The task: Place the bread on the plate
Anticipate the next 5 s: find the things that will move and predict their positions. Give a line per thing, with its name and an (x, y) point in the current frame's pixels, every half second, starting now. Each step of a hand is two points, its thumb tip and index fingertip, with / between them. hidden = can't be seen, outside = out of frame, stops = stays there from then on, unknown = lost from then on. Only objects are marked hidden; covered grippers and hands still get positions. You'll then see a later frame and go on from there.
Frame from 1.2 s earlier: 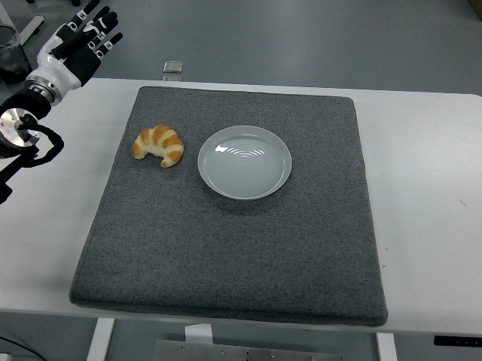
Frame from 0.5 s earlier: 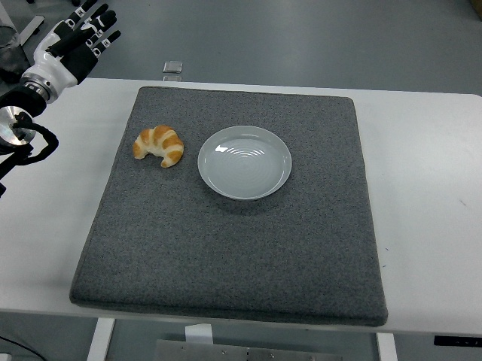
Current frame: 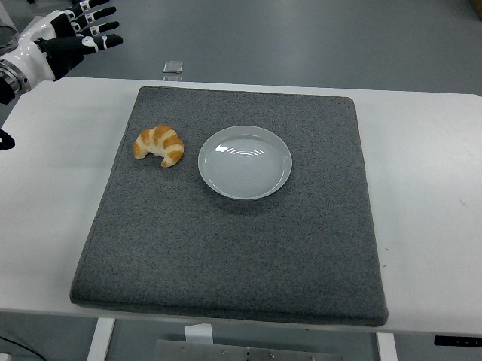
golden croissant: (159, 145) (159, 145) (159, 145) (159, 145) (159, 146) (160, 148) (161, 148) (166, 126) (166, 66) (212, 46) (243, 91)
black and white robot hand: (122, 40)/(110, 0) (130, 95)/(136, 42) (119, 133)/(147, 85) (144, 146)/(172, 103) (156, 159)/(182, 124) (155, 161)/(177, 137) (158, 162)/(179, 140) (164, 139)/(184, 116) (166, 81)/(185, 53) (212, 61)/(234, 32) (240, 103)/(265, 80)

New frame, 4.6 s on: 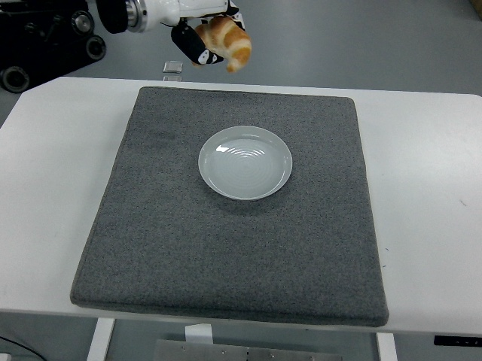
golden croissant: (223, 44) (247, 102) (241, 140) (235, 158) (240, 159) stops
black and white robot hand: (222, 59)/(245, 30) (244, 113)/(270, 91) (237, 149)/(263, 132) (231, 167)/(256, 149) (236, 169)/(261, 152) (249, 155)/(278, 121) (260, 105)/(283, 64) (216, 1)/(209, 0) (102, 0)/(105, 0) (67, 4)/(78, 1) (76, 30)/(81, 22)

